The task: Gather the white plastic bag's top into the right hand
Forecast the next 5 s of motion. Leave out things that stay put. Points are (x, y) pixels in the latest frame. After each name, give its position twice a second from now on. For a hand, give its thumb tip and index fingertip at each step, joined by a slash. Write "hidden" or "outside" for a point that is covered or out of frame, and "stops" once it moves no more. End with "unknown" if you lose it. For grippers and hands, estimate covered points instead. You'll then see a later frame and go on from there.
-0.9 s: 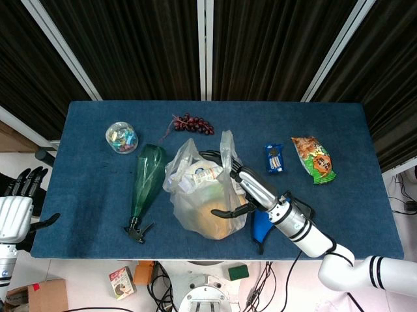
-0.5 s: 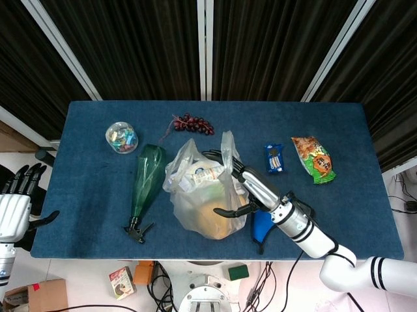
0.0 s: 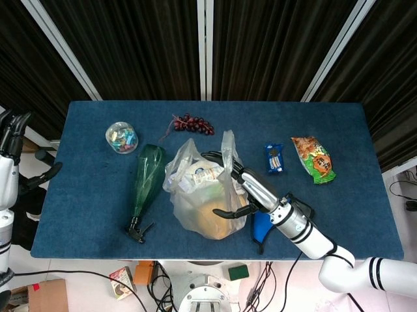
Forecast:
left hand: (61, 164)/(31, 114) (140, 161)/(128, 99) (167, 174)/(166, 115) (178, 172)/(183, 117) (191, 170)/(197, 115) (202, 168)/(208, 114) (203, 165)/(208, 109) (200, 164)/(206, 104) (201, 158)/(205, 99) (205, 156)/(209, 98) (207, 150)/(210, 89)
right hand: (213, 211)/(201, 154) (209, 208)/(197, 152) (209, 206)/(198, 151) (209, 205)/(198, 150) (208, 205)/(196, 151) (208, 205)/(196, 151) (207, 205)/(195, 153) (200, 208)/(185, 161) (194, 209)/(178, 165) (187, 206)/(169, 170) (177, 207)/(161, 175)

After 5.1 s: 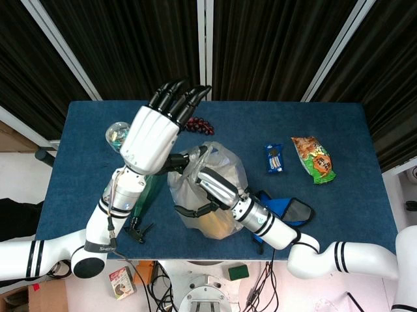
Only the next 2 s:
left hand: (207, 148)/(210, 87) (208, 142)/(206, 77) (190, 137)/(193, 81) (164, 139)/(169, 82) (110, 121)/(106, 69)
right hand: (175, 207)/(160, 175) (175, 209)/(163, 193) (180, 204)/(179, 200) (187, 199)/(186, 195) (190, 185)/(188, 183)

